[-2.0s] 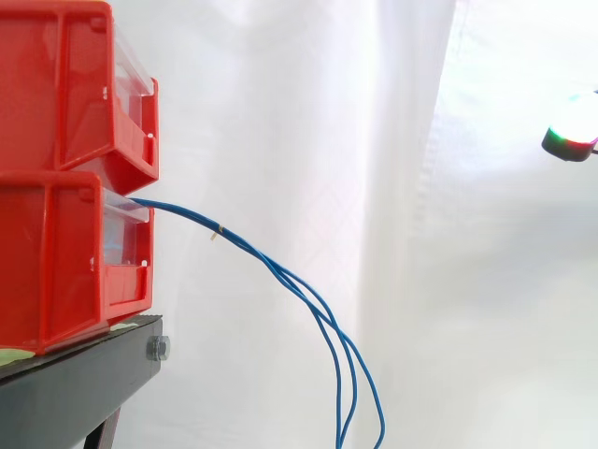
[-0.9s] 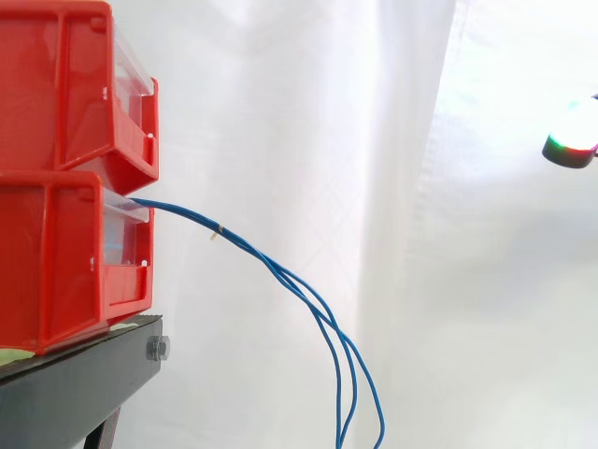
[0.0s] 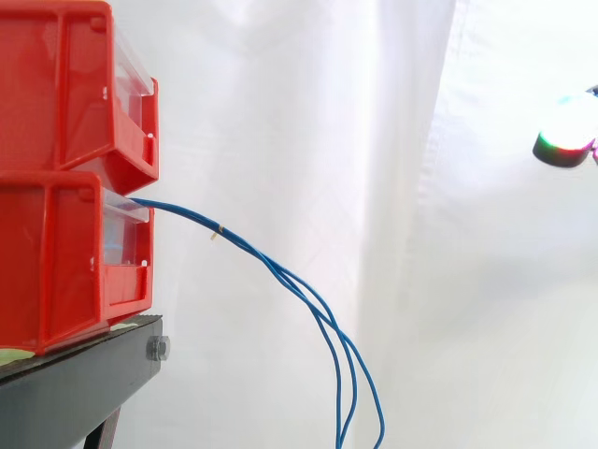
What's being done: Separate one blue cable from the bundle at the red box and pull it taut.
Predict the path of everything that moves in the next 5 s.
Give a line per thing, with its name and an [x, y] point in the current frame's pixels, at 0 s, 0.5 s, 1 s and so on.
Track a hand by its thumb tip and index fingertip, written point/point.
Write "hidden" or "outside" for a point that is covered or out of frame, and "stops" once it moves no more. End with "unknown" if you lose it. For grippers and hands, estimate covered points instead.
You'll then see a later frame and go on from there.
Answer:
five-fingered robot hand: [596, 51]/[564, 128] [596, 80]/[566, 160] [596, 94]/[562, 175] [596, 202]/[549, 297] [596, 192]/[524, 290] [596, 188]/[513, 291] [592, 237]/[503, 346] [581, 238]/[487, 340] [568, 253]/[482, 345] [556, 265]/[467, 354] [501, 287]/[415, 373]

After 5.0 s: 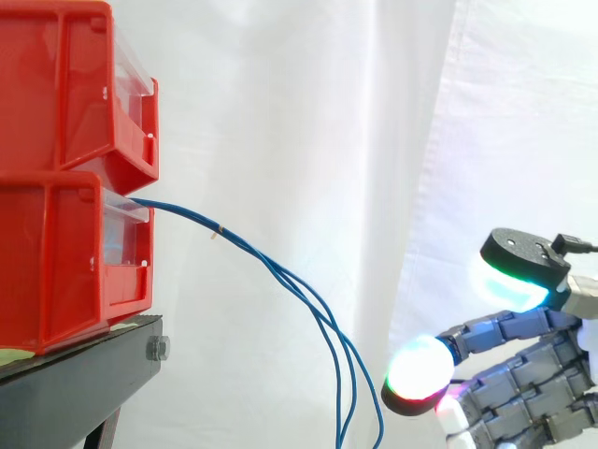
single blue cable: [295, 283] [295, 283] [295, 283] [295, 283] [296, 282] [289, 283] [279, 287] [284, 285] [291, 281] [295, 277] [295, 276]
five-fingered robot hand: [501, 287]/[415, 373] [480, 264]/[404, 345] [479, 261]/[403, 342] [413, 333]/[335, 420] [379, 327]/[300, 413] [352, 308]/[265, 398] [320, 301]/[225, 397] [315, 283]/[219, 381] [296, 236]/[197, 327] [283, 210]/[188, 297] [279, 211]/[190, 292]

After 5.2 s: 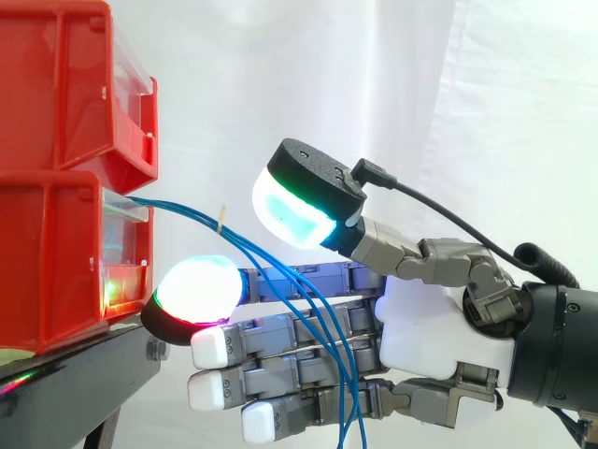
single blue cable: [295, 277] [295, 279] [296, 279] [295, 278] [296, 277] [296, 277] [297, 277] [297, 277] [301, 274] stops
five-fingered robot hand: [278, 214]/[192, 292] [283, 224]/[206, 296] [283, 225]/[205, 294] [281, 223]/[205, 291] [281, 225]/[209, 286] [282, 227]/[210, 284] [282, 228]/[211, 284] [283, 229]/[211, 285] [280, 223]/[209, 276] [278, 216]/[209, 268] [278, 222]/[217, 268]

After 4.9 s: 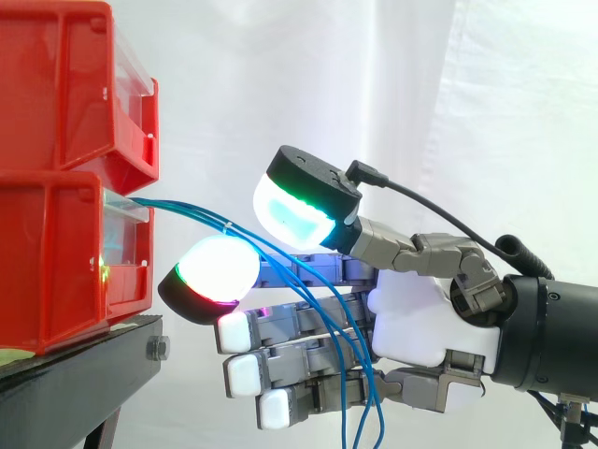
single blue cable: [307, 271] [296, 280] [304, 274] [301, 279] stops
five-fingered robot hand: [279, 217]/[215, 268] [275, 240]/[226, 269] [279, 229]/[235, 272] [278, 238]/[240, 274] [278, 241]/[241, 275] [281, 242]/[242, 272] [287, 260]/[244, 269] [291, 241]/[246, 267] [290, 231]/[248, 269] [286, 242]/[249, 273] [290, 258]/[249, 274]

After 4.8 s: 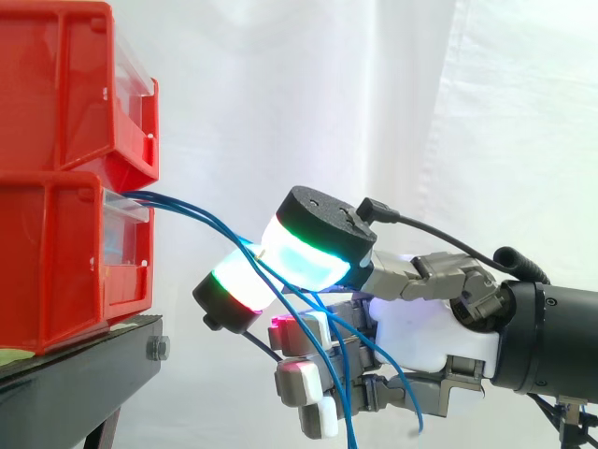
single blue cable: [298, 276] [300, 275] [300, 276] [302, 277] [310, 271] [318, 265] [317, 264] [307, 269] [301, 272] [300, 274] [296, 279]
blue cable bundle with yellow tie: [291, 290] [288, 292] [292, 290] [305, 283] [310, 280] [315, 278] [308, 279] [291, 283] [286, 288] [298, 284] [301, 280]
five-fingered robot hand: [290, 259]/[247, 275] [290, 256]/[251, 273] [291, 252]/[253, 272] [294, 243]/[252, 268] [294, 229]/[253, 260] [294, 216]/[253, 251] [298, 234]/[252, 254] [305, 279]/[251, 266] [306, 276]/[237, 292] [300, 237]/[222, 311] [297, 237]/[224, 311]

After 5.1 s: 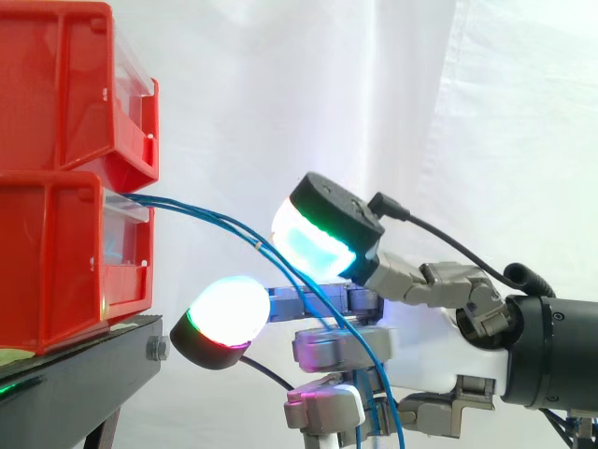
single blue cable: [293, 282] [300, 273] [306, 268] [303, 274] [304, 273] [318, 262] [332, 254] [330, 259] [337, 260] stops
blue cable bundle with yellow tie: [298, 280] [277, 295] stops
five-fingered robot hand: [297, 245]/[225, 310] [316, 291]/[230, 307] [305, 219]/[247, 273] [312, 239]/[260, 291] [312, 241]/[268, 293] [321, 228]/[283, 276] [328, 193]/[291, 261] [328, 193]/[289, 266] [334, 209]/[294, 289] [340, 220]/[300, 300] [342, 218]/[302, 297]

